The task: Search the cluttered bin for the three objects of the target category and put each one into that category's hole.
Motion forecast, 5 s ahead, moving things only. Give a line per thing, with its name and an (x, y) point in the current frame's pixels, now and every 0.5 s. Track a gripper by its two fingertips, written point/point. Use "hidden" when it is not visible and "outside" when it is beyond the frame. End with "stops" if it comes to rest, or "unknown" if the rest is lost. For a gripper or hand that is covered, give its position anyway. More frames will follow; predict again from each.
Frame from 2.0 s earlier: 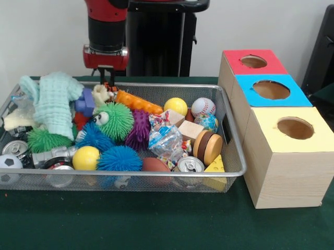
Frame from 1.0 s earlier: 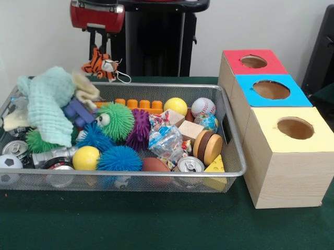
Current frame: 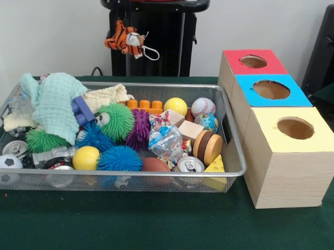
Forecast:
orange plush tiger: (125, 41) (181, 32) (229, 31) (225, 35) (218, 39) (226, 37) (235, 32) (239, 31) (242, 32) (245, 35) (247, 40)
gripper: (119, 36)/(119, 36) (176, 29)/(176, 29) (222, 28)/(222, 28) (217, 33)/(217, 33) (208, 38)/(208, 38) (218, 35)/(218, 35) (228, 30)/(228, 30) (230, 29)/(230, 29) (232, 29)/(232, 29) (237, 31)/(237, 31) (239, 38)/(239, 38)

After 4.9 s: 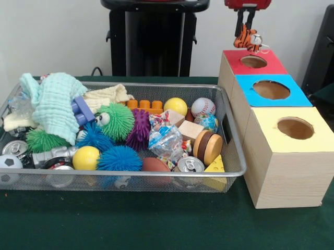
orange plush tiger: (248, 40) (242, 42) (241, 44) (245, 50) (250, 54) (246, 55) (246, 56) (249, 57) (260, 57) (259, 58) (254, 60)
gripper: (240, 37)/(240, 37) (235, 40)/(235, 40) (232, 42)/(232, 42) (238, 46)/(238, 46) (243, 50)/(243, 50) (237, 51)/(237, 51) (233, 53)/(233, 53) (240, 53)/(240, 53) (255, 53)/(255, 53) (253, 55)/(253, 55) (243, 60)/(243, 60)

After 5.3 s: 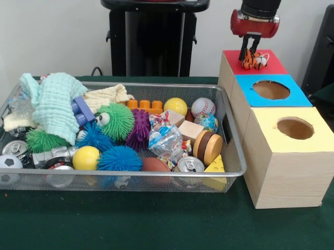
gripper: (243, 61)/(243, 61) (243, 63)/(243, 63) (243, 63)/(243, 63) (256, 63)/(241, 63) (256, 63)/(241, 63) (256, 63)/(241, 63) (256, 63)/(241, 62) (251, 59)/(236, 58) (251, 49)/(235, 48) (239, 41)/(222, 39) (228, 40)/(211, 38)

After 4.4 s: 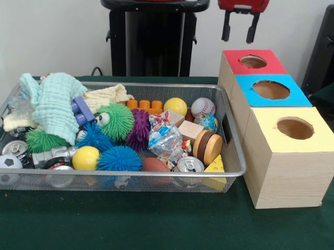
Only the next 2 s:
gripper: (242, 42)/(225, 40) (229, 40)/(212, 38) (220, 34)/(203, 33) (190, 11)/(172, 10) (153, 8)/(134, 5)

